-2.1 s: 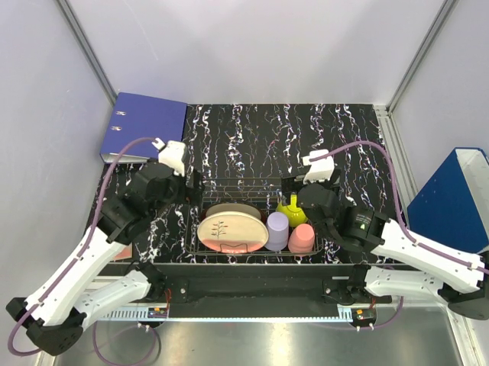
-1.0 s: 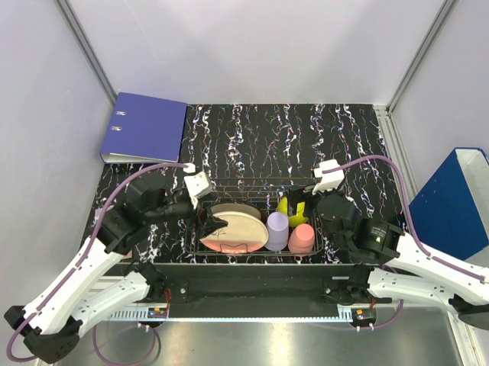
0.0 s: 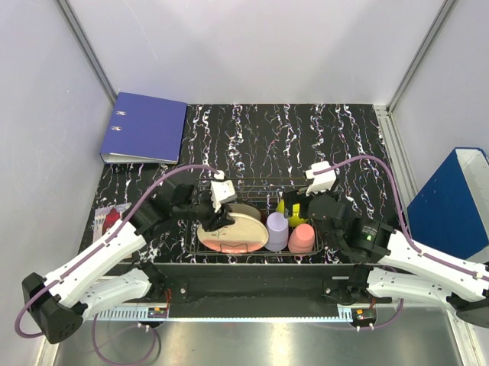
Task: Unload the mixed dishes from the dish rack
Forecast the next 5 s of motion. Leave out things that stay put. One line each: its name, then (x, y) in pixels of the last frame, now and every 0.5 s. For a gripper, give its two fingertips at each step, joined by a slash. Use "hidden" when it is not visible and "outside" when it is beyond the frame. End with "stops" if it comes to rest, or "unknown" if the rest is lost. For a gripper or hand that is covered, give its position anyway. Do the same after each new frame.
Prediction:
cream and pink plate with twig pattern: (232, 233) (232, 233) (231, 232) (232, 222) (233, 202) (249, 159) (266, 144) (268, 143) (267, 149) (345, 97) (345, 108)
robot's left gripper: (233, 213)/(235, 221) (233, 215)/(235, 221) (233, 216)/(234, 220) (232, 206)/(233, 210) (231, 182)/(232, 186) (238, 136)/(241, 138) (245, 115)/(246, 115) (247, 122)/(247, 122) (235, 110)/(240, 106) (185, 132)/(195, 121) (193, 164)/(206, 156)
robot's right gripper: (284, 193)/(313, 186) (284, 194)/(313, 186) (285, 194)/(314, 187) (285, 194)/(314, 187) (289, 191)/(318, 185) (316, 175)/(340, 172) (309, 176)/(330, 172) (280, 156)/(294, 155) (285, 150)/(287, 150) (372, 96)/(374, 99) (356, 117)/(357, 120)

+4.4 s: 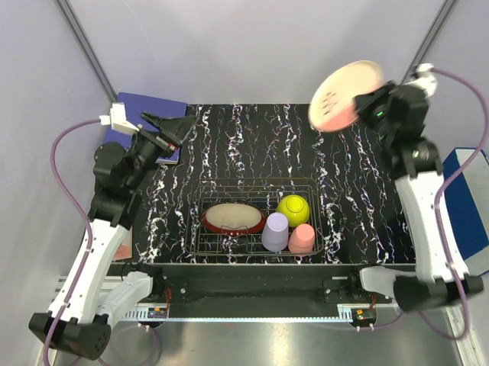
cream and pink plate with twig pattern: (345, 96) (345, 107) (343, 120) (342, 124) (343, 123) (341, 129) (339, 133) stops
robot's left gripper: (186, 127)/(195, 116) (193, 162)/(205, 153) (195, 170)/(210, 165) (197, 180)/(211, 174) (200, 182)/(214, 175) (203, 185)/(217, 177) (201, 186)/(216, 179) (196, 174)/(219, 183) (212, 182)/(228, 207) (224, 188)/(234, 211) (234, 202)/(235, 207)
robot's right gripper: (357, 99)/(360, 101) (357, 117)/(358, 119) (354, 119)/(355, 121) (354, 126)/(354, 129) (355, 124)/(356, 127) (350, 131)/(355, 147) (360, 134)/(369, 155) (325, 107)/(340, 124) (310, 139)/(325, 147) (308, 152)/(323, 159) (308, 154)/(323, 161)

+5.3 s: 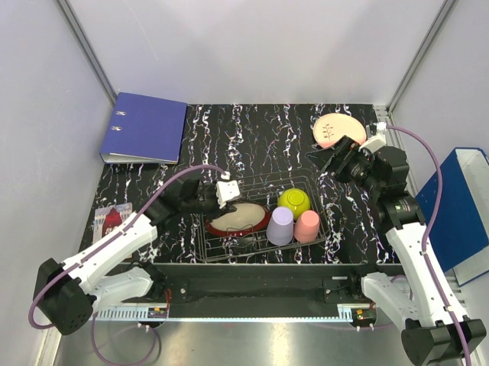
red-rimmed plate: (238, 219) (234, 213) (236, 183) (225, 123) (249, 131) (267, 142) (278, 155) (301, 147) (338, 122) (338, 123) (339, 127)
robot's left gripper: (234, 203)/(236, 207) (231, 199)/(232, 203) (230, 165)/(232, 170) (205, 112)/(209, 113) (234, 128)/(234, 126) (251, 134)/(252, 133) (259, 137)/(263, 132) (183, 126)/(196, 120) (186, 170)/(203, 164) (188, 175)/(206, 168) (190, 175)/(208, 169)
robot's right gripper: (307, 155)/(322, 162) (306, 157)/(321, 164) (306, 157)/(321, 165) (307, 155)/(321, 162) (302, 146)/(308, 151) (296, 136)/(300, 144) (294, 143)/(295, 144) (324, 126)/(326, 129) (352, 122)/(354, 126) (353, 122)/(354, 125) (353, 127)/(355, 130)

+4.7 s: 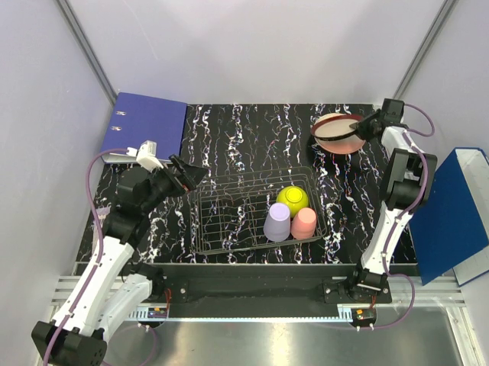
lavender cup: (277, 222) (277, 222) (277, 222) (277, 222) (277, 222) (277, 222) (277, 221) (277, 219) (276, 217) (259, 187) (247, 153)
robot's left gripper: (189, 176)/(207, 169) (191, 175)/(209, 168) (194, 177)/(211, 170) (196, 180)/(213, 173) (196, 181)/(213, 174) (197, 188)/(217, 184) (262, 201)/(285, 215) (261, 203)/(286, 214) (265, 206)/(286, 215) (260, 194)/(279, 203) (227, 143)/(236, 145)
robot's right gripper: (353, 126)/(354, 130) (355, 125)/(356, 128) (355, 125)/(358, 132) (350, 132)/(357, 147) (365, 128)/(375, 145) (325, 128)/(340, 142) (315, 164)/(331, 171) (314, 178)/(331, 185) (314, 179)/(331, 185) (313, 179)/(330, 185) (300, 170)/(306, 171)

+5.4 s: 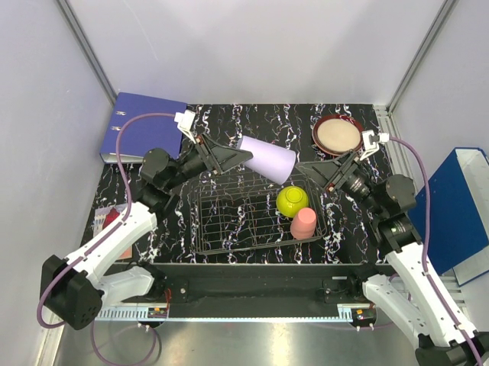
lavender cup: (267, 159) (285, 157) (313, 153) (353, 164) (370, 175) stops
robot's left gripper: (249, 152)/(251, 152) (255, 153)/(256, 154) (245, 155)/(250, 157) (199, 160)/(215, 153) (197, 175)/(214, 166) (201, 181)/(219, 173) (206, 181)/(224, 174) (234, 185)/(254, 188) (281, 206)/(303, 219) (301, 209)/(322, 225) (298, 211)/(313, 221)
robot's right gripper: (297, 163)/(299, 163) (285, 160)/(286, 162) (295, 160)/(295, 160) (350, 153)/(350, 153) (364, 167)/(364, 167) (363, 164)/(363, 164) (355, 152)/(365, 161) (340, 108)/(357, 127) (316, 147)/(332, 156) (314, 164)/(331, 170) (314, 166)/(331, 171)

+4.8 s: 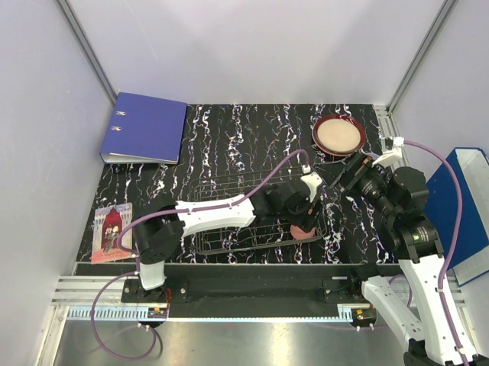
pink cup: (303, 223) (288, 202) (267, 159) (274, 165) (280, 164) (308, 150) (377, 117) (388, 145) (379, 161) (374, 162) (369, 168)
robot's left gripper: (300, 211)/(316, 223) (291, 202)/(306, 213) (244, 144)/(250, 149) (260, 153)/(257, 154) (270, 155)/(267, 155) (268, 155)/(265, 154) (224, 151)/(238, 146) (217, 175)/(234, 170) (218, 181)/(235, 175) (219, 183)/(237, 177) (221, 184)/(239, 178)
robot's right gripper: (315, 165)/(331, 170) (316, 165)/(332, 170) (317, 162)/(328, 162) (311, 159)/(314, 159) (292, 164)/(295, 165) (289, 169)/(289, 169) (382, 103)/(382, 103) (380, 135)/(380, 135) (369, 158)/(369, 158) (364, 150)/(367, 154) (361, 133)/(369, 143)

